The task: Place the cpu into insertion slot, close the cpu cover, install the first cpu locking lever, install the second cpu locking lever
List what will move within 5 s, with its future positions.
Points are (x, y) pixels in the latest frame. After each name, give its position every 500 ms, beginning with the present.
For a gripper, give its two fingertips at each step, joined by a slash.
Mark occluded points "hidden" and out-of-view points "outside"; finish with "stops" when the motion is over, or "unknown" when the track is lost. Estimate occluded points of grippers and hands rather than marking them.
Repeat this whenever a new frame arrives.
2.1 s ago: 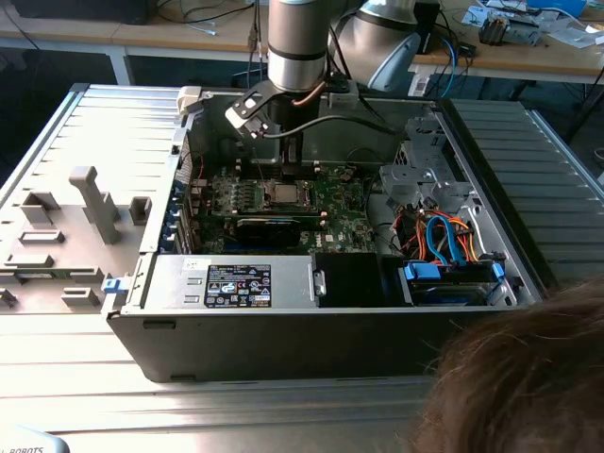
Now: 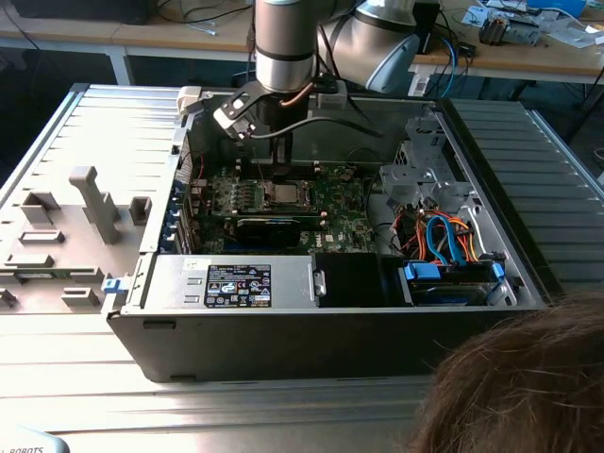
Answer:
metal CPU socket cover: (287, 175) (287, 175) (287, 175) (287, 177) (286, 187) (286, 191) stops
gripper: (279, 183)/(279, 183) (277, 183)/(277, 183) (274, 183)/(274, 183) (271, 184)/(271, 184) (275, 189)/(275, 189) (275, 193)/(275, 193) (275, 195)/(275, 194) (276, 195)/(276, 195) (278, 194)/(278, 194) (280, 192)/(280, 192) (281, 190)/(281, 189)

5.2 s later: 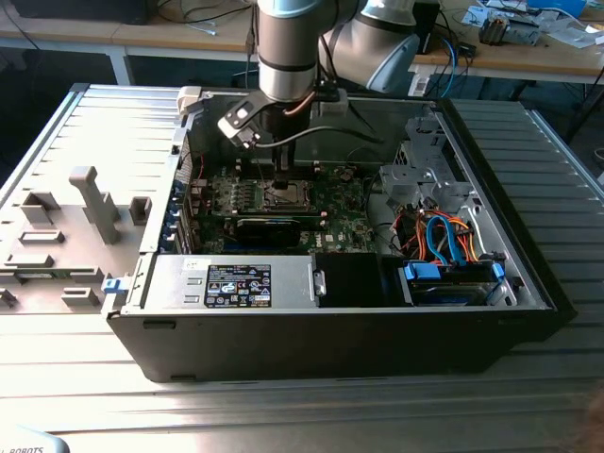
gripper: (281, 189)/(281, 188) (282, 186)/(282, 186) (282, 183)/(282, 183) (282, 180)/(282, 180) (282, 178)/(282, 178) (283, 174)/(283, 174) (283, 169)/(283, 169) stops

